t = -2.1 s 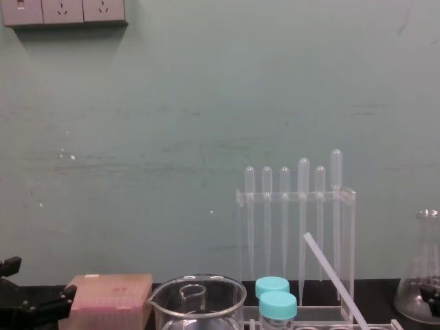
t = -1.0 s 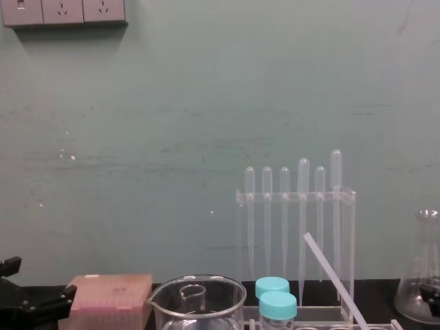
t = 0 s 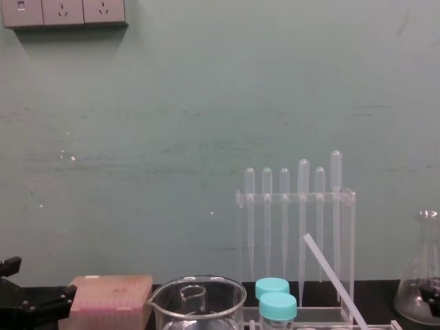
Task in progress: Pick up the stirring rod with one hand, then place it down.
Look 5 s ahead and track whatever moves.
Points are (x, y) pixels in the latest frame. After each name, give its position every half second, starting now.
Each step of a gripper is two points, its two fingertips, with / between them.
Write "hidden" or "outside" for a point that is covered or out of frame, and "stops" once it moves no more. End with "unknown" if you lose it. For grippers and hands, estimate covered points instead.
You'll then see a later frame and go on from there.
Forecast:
white stirring rod: (357, 316) (357, 316) (357, 316) (357, 316) (357, 316) (357, 316) (358, 315) (359, 315) (368, 254) (374, 203) (381, 205)
right black gripper: (422, 291)/(439, 265) (401, 241)/(428, 210) (333, 257)/(370, 221) (306, 294)/(336, 266) (306, 293)/(335, 268) (311, 288)/(330, 270) (318, 283)/(328, 272) (324, 279)/(330, 274) (337, 211)/(344, 206) (350, 159)/(357, 153) (359, 161)/(366, 155)

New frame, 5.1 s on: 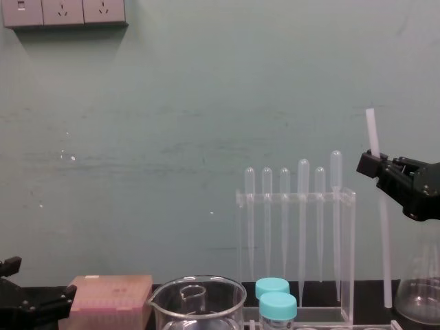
white stirring rod: (383, 208) (382, 207) (382, 207) (382, 207) (382, 207) (382, 207) (382, 207) (382, 207) (382, 207) (380, 212) (374, 234)
right black gripper: (361, 164)/(367, 158) (360, 163)/(366, 157) (359, 163)/(365, 157) (359, 163)/(365, 157) (359, 163)/(365, 157) (359, 163)/(365, 157) (359, 163)/(365, 157) (359, 163)/(365, 157) (359, 163)/(365, 157) (356, 167)/(362, 161) (348, 192)/(354, 186)

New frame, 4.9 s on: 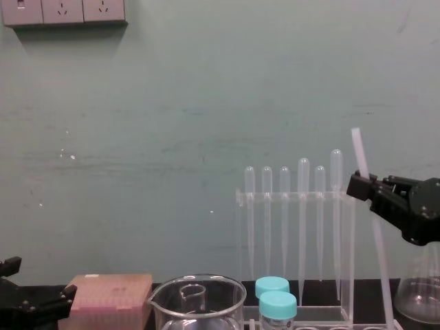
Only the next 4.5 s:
white stirring rod: (377, 228) (364, 258) (358, 304) (356, 314) stops
right black gripper: (351, 186)/(357, 179) (338, 217)/(344, 210) (327, 267)/(333, 260) (322, 278)/(328, 272) (319, 280)/(327, 268) (312, 284)/(327, 262) (310, 271)/(336, 239) (339, 210)/(370, 186) (392, 271)/(430, 253) (390, 301)/(430, 283)

